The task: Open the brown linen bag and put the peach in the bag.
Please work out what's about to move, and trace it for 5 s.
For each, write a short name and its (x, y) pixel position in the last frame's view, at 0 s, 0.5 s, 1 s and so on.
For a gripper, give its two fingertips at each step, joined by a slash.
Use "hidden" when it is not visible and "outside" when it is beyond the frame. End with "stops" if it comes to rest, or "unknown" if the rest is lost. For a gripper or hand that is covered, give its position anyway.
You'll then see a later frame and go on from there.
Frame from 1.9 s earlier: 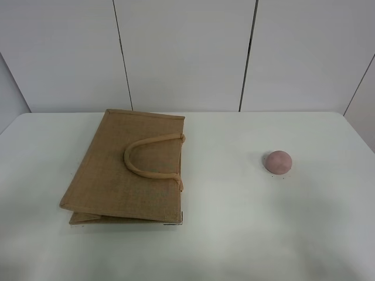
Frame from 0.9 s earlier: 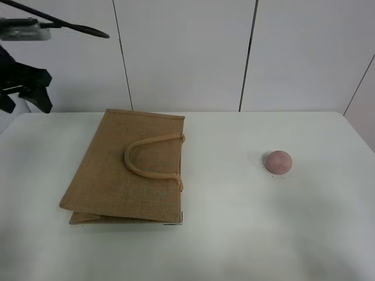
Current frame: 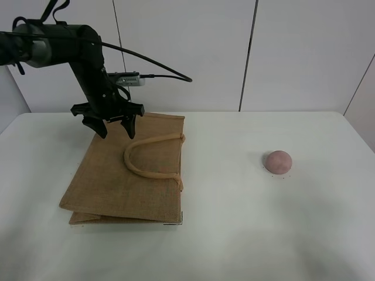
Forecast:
brown linen bag: (130, 168) (130, 168) (131, 170) (132, 172) (131, 171) (131, 167) (132, 160) (134, 154) stops
left gripper: (104, 138)/(132, 138) (111, 150)/(137, 151) (115, 160)/(140, 161) (122, 164)/(137, 165) (126, 146)/(133, 148) (120, 106)/(128, 109) (109, 75)/(119, 77) (99, 43)/(109, 46) stops
right gripper: outside outside outside outside outside outside outside outside (315, 162)/(365, 162) (292, 160)/(334, 159) (267, 158)/(298, 155)

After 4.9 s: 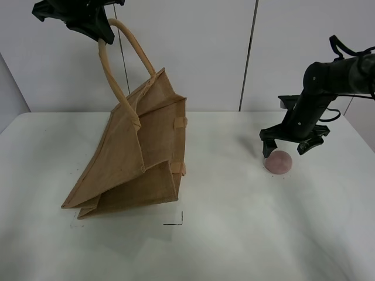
brown linen bag: (135, 154) (135, 154) (136, 154) (138, 153) (140, 153) (142, 152) stops
pink peach: (278, 162) (278, 163) (272, 132) (230, 128) (178, 135) (145, 141) (145, 146) (138, 149) stops
left gripper: (100, 42)/(111, 44) (100, 42)/(111, 44) (102, 39)/(113, 40) (102, 36)/(113, 38) (101, 34)/(112, 36) stops
right gripper: (266, 157)/(301, 155) (272, 164)/(285, 159) (267, 133)/(276, 128) (226, 128)/(234, 123) (174, 134)/(182, 129) (140, 139)/(152, 134) (139, 141)/(163, 134) (154, 128)/(185, 120) (207, 134)/(242, 125) (274, 125)/(312, 123) (295, 131)/(338, 130)

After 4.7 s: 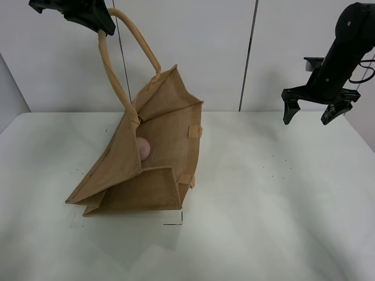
brown linen bag: (145, 152) (145, 152) (145, 152) (146, 155) (149, 163) (151, 169) stops
left gripper: (100, 33)/(112, 35) (100, 33)/(112, 35) (100, 33)/(112, 35) (104, 42)/(115, 44) (117, 74)/(126, 77) (130, 107)/(140, 109) (140, 139)/(155, 139) (110, 132)/(129, 131) (80, 125)/(103, 123) (49, 120)/(76, 118) (0, 160)/(28, 157)
right gripper: (286, 124)/(325, 124) (312, 155)/(348, 155) (357, 226)/(374, 226) outside outside outside outside outside outside outside outside

